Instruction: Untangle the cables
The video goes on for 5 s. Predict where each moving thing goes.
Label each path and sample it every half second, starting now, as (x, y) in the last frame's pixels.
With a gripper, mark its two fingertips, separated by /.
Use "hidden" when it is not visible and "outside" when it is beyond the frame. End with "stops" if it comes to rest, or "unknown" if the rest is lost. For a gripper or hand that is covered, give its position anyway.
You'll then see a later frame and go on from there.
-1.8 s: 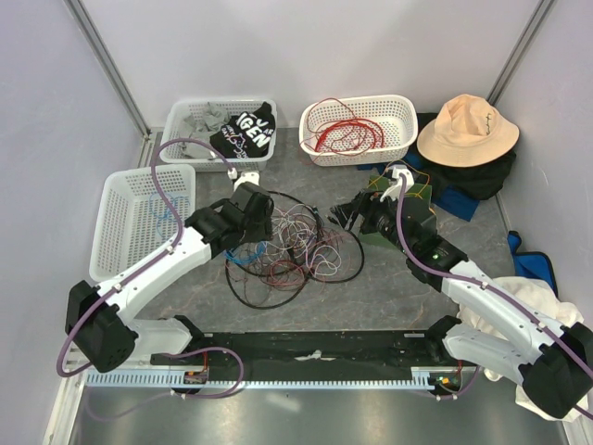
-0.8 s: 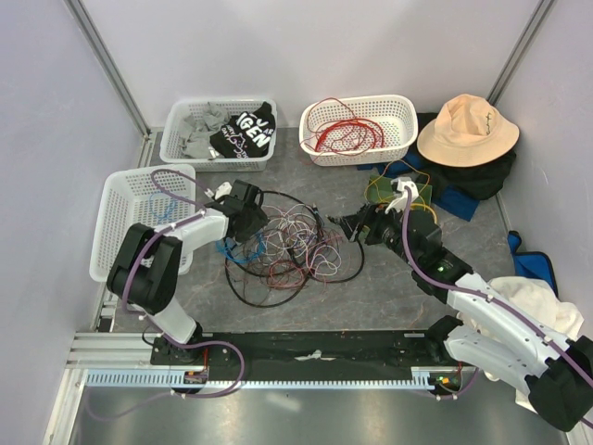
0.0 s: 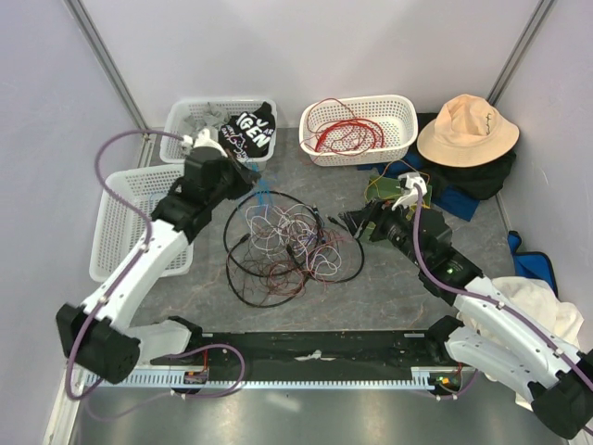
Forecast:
thin blue cable: (261, 185) (287, 178) (297, 181) (314, 192) (324, 181) (319, 179) (315, 178) (314, 177) (311, 174) (276, 170) (237, 152)
thin blue cable: (264, 193) (288, 188) (297, 192) (314, 201) (321, 195) (317, 193) (313, 191) (311, 189) (313, 189) (318, 201) (322, 217)
robot's left gripper: (258, 174)/(258, 174) (290, 156)/(290, 156) (303, 174)/(303, 174) (286, 178)/(301, 177) (264, 199)/(284, 205) (293, 233)/(307, 248) (300, 223)/(320, 244) (311, 211)/(331, 231) (327, 213)/(327, 213) (218, 162)/(218, 162) (202, 98)/(202, 98)
robot's right gripper: (341, 213)/(364, 210) (331, 199)/(349, 191) (304, 200)/(315, 190) (309, 193)/(309, 193) (326, 177)/(326, 177) (319, 172)/(319, 172) (314, 165)/(314, 165) (313, 168)/(313, 168) (320, 168)/(320, 168) (343, 193)/(343, 193) (339, 214)/(339, 214)

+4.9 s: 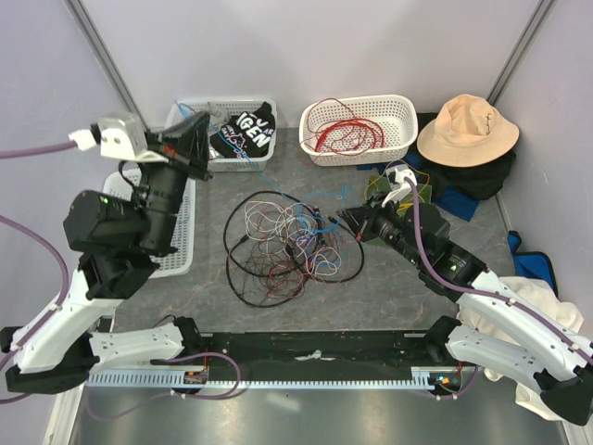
thin blue cable: (248, 161) (163, 89) (187, 110) (199, 177) (171, 209) (169, 217) (169, 219) (169, 219) (169, 219) hidden (169, 219)
thin blue cable: (322, 215) (322, 229) (323, 235) (324, 235) (324, 235) (324, 235) (321, 225) (317, 216) (317, 218) (307, 190) (288, 161)
robot's left gripper: (206, 111)/(206, 111) (155, 22)/(155, 22) (152, 21)/(152, 21) (182, 91)/(182, 91) (149, 141)/(149, 141) (140, 188)/(171, 170) (240, 178)/(264, 189) (276, 195)/(295, 208) (298, 193)/(313, 200) (300, 164)/(300, 164) (262, 87)/(262, 87)
robot's right gripper: (340, 210)/(340, 210) (338, 221)/(338, 221) (338, 236)/(338, 236) (340, 232)/(340, 232) (339, 233)/(339, 233) (338, 233)/(338, 233) (331, 213)/(331, 213) (322, 200)/(322, 200) (324, 204)/(324, 204) (337, 211)/(354, 201) (332, 209)/(353, 199)

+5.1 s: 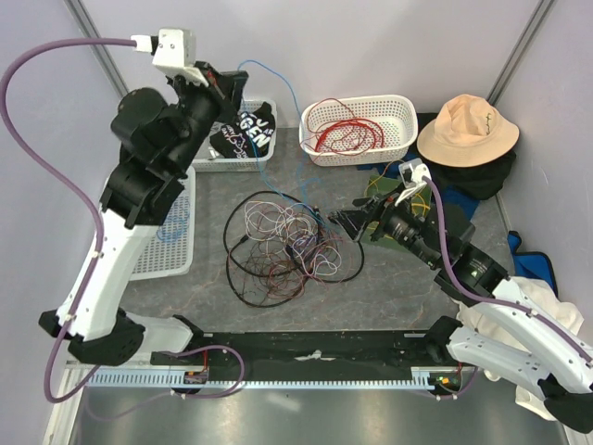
thin blue cable: (283, 153) (202, 121) (196, 113) (192, 110) (195, 108) (198, 114) (200, 117) (206, 115) (209, 117) (211, 121) (219, 131)
robot's left gripper: (245, 72)/(245, 72) (149, 55)/(149, 55) (136, 17)/(136, 17) (141, 23)/(141, 23) (127, 7)/(127, 7) (153, 30)/(153, 30) (151, 32)/(151, 32) (157, 41)/(157, 41) (167, 45)/(167, 45) (177, 46)/(177, 46) (164, 71)/(164, 71)
robot's right gripper: (333, 210)/(354, 200) (329, 221)/(349, 212) (300, 222)/(321, 212) (256, 225)/(275, 208) (251, 224)/(271, 204) (225, 198)/(250, 181) (213, 223)/(233, 199) (219, 194)/(247, 179) (233, 228)/(259, 210) (223, 221)/(251, 203) (256, 203)/(256, 203)

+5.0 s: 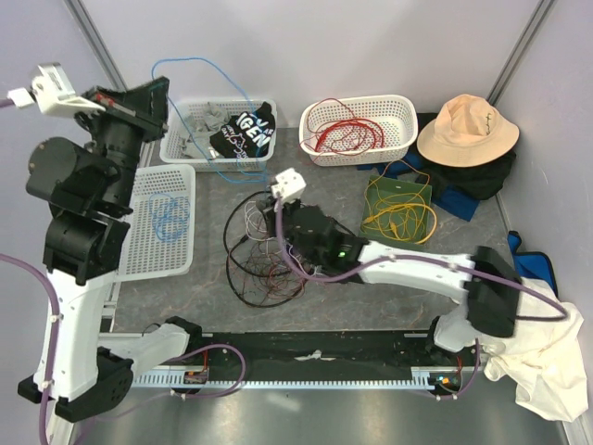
thin blue cable: (221, 132) (257, 169) (207, 199) (193, 202) (187, 207) (181, 211) (185, 218) (188, 219) (193, 218) stops
robot's left gripper: (164, 76)/(164, 76) (200, 148)/(200, 148) (181, 168)/(181, 168) (116, 185)/(116, 185) (90, 221)/(90, 221) (118, 232)/(118, 232) (136, 236)/(136, 236) (128, 224)/(140, 194) (204, 204)/(226, 184) (204, 211)/(232, 197) (208, 210)/(230, 201)
robot's right gripper: (259, 201)/(259, 201) (300, 124)/(300, 124) (214, 160)/(214, 160) (175, 177)/(175, 177) (159, 185)/(159, 185) (156, 191)/(156, 191) (168, 210)/(173, 206) (192, 191)/(215, 173) (232, 211)/(255, 195) (277, 227)/(301, 212) (305, 235)/(328, 222)

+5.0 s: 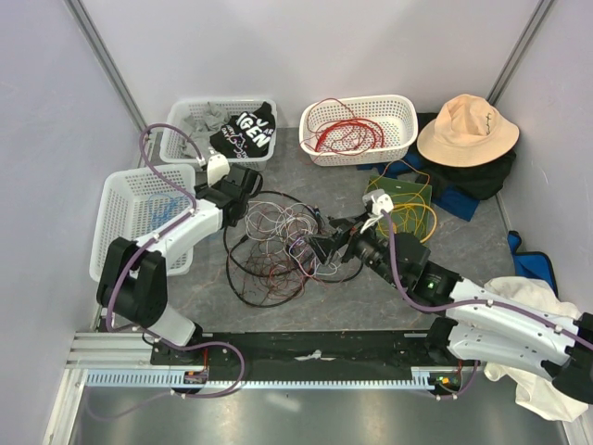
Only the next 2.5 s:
thin blue cable: (193, 218) (188, 220) (176, 224) stops
robot's left gripper: (209, 211)/(229, 202) (208, 207)/(208, 207) (138, 163)/(138, 163) (117, 204)/(117, 204) (140, 215)/(164, 191) (242, 228)/(274, 224)
robot's right gripper: (306, 235)/(330, 221) (316, 235)/(340, 222) (312, 240)/(335, 226) (314, 244)/(336, 230) (314, 246)/(336, 233) (323, 238)/(350, 225)

